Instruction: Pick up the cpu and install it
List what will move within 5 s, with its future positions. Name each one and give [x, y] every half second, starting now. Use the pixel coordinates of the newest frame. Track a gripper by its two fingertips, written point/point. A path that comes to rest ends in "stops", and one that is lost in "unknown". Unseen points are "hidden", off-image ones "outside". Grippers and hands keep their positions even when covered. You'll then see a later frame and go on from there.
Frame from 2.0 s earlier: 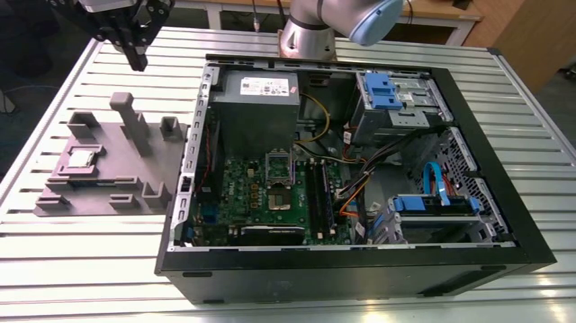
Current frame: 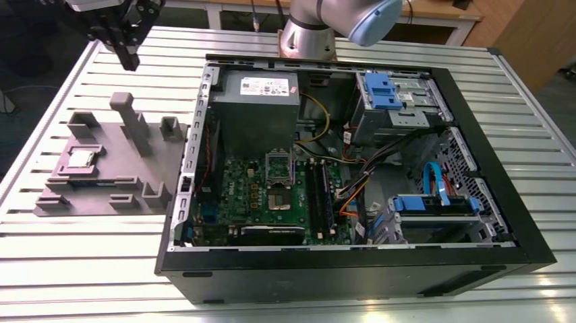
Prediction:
gripper: [134, 71]/[133, 71] [127, 71]/[126, 71] [120, 70]/[120, 70] [116, 70]/[116, 70] [113, 70]/[113, 70] [112, 70]/[112, 70] [112, 70]/[111, 70] [109, 70]/[109, 70] [108, 70]/[108, 70] [103, 70]/[102, 70] [91, 69]/[91, 69]

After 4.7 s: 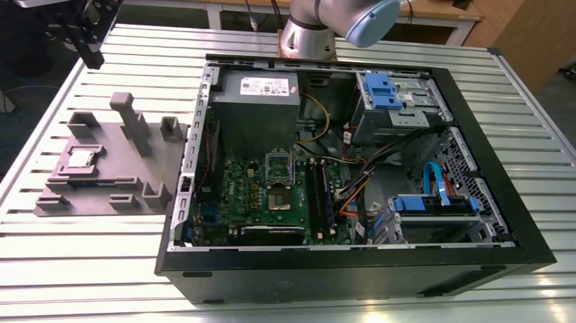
gripper: [99, 70]/[98, 70] [86, 69]/[86, 69] [76, 69]/[76, 69] [73, 69]/[72, 69] [72, 69]/[71, 69] [71, 69]/[71, 69] [68, 69]/[68, 69] [63, 69]/[63, 69] [57, 69]/[56, 69] [51, 69]/[50, 69] [48, 69]/[48, 69]

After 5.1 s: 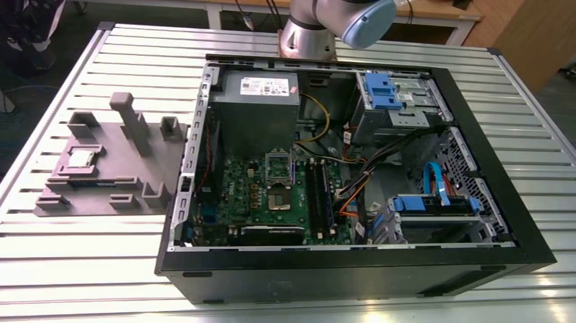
gripper: [48, 70]/[47, 70] [45, 71]/[45, 71] [44, 73]/[43, 73] [44, 73]/[43, 73] [47, 74]/[41, 73] [46, 74]/[39, 74] [44, 75]/[31, 75] [47, 79]/[29, 79] [52, 84]/[20, 83] [51, 89]/[19, 88] [51, 90]/[19, 89]

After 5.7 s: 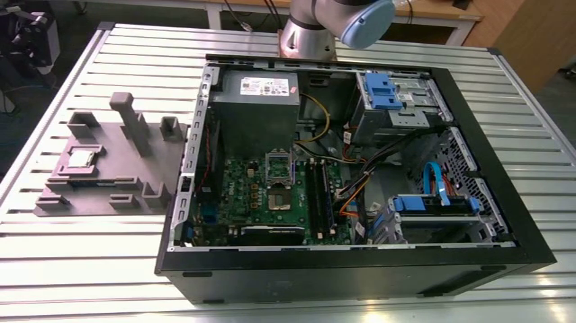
gripper: [52, 90]/[20, 89] [52, 90]/[20, 89] [51, 91]/[19, 91] [52, 94]/[20, 94] [55, 97]/[23, 97] [56, 100]/[25, 100] [56, 102]/[25, 102] [56, 103]/[24, 103] [62, 103]/[18, 103] [68, 108]/[20, 107] [71, 112]/[24, 112]

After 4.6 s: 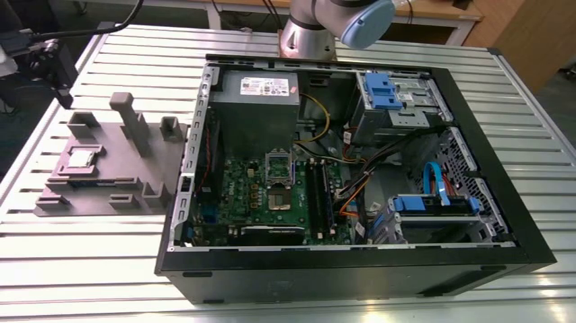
gripper: [68, 109]/[21, 108] [71, 113]/[25, 113] [74, 117]/[28, 117] [76, 121]/[31, 121] [76, 121]/[31, 121] [76, 121]/[31, 121] [78, 124]/[33, 124] [80, 126]/[36, 127] [82, 130]/[39, 130] [84, 133]/[42, 134] [85, 135]/[43, 135]

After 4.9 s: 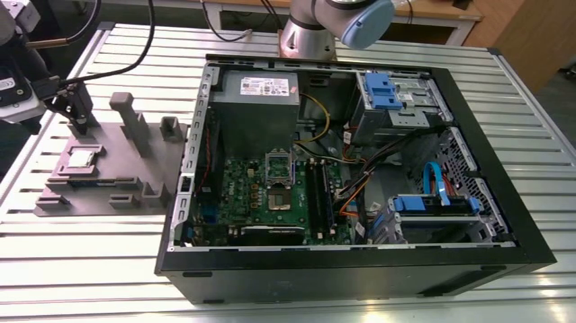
gripper: [85, 135]/[43, 135] [85, 135]/[43, 135] [85, 135]/[43, 136] [86, 136]/[44, 137] [87, 139]/[46, 139] [89, 141]/[47, 141] [90, 144]/[49, 144] [91, 146]/[50, 147] [92, 148]/[52, 149] [94, 150]/[54, 151] [95, 152]/[56, 153]

